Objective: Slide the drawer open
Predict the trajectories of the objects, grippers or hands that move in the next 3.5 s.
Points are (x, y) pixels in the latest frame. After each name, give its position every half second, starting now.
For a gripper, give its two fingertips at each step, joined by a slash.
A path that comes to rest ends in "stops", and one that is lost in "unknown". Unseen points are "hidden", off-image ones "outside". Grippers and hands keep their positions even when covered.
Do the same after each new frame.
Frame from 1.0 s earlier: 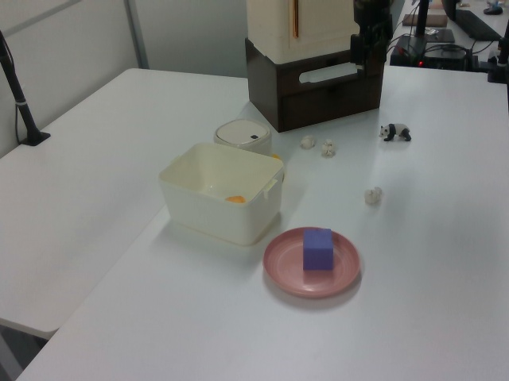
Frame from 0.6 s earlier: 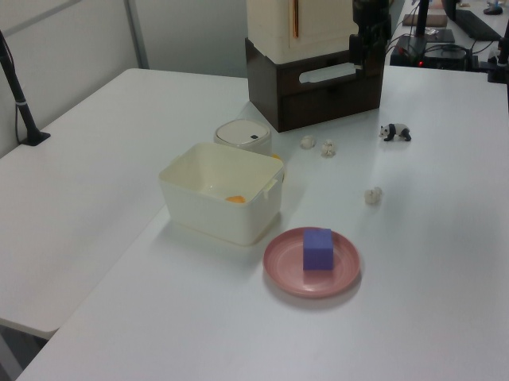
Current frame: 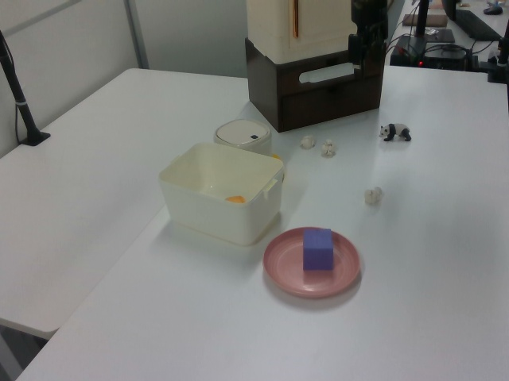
gripper: (376, 61)/(360, 77) (362, 54)/(365, 71) (341, 68)/(346, 86) (338, 72)/(342, 87) (337, 73)/(340, 83) (336, 69)/(339, 80) (337, 74)/(340, 83) (344, 79)/(347, 86)

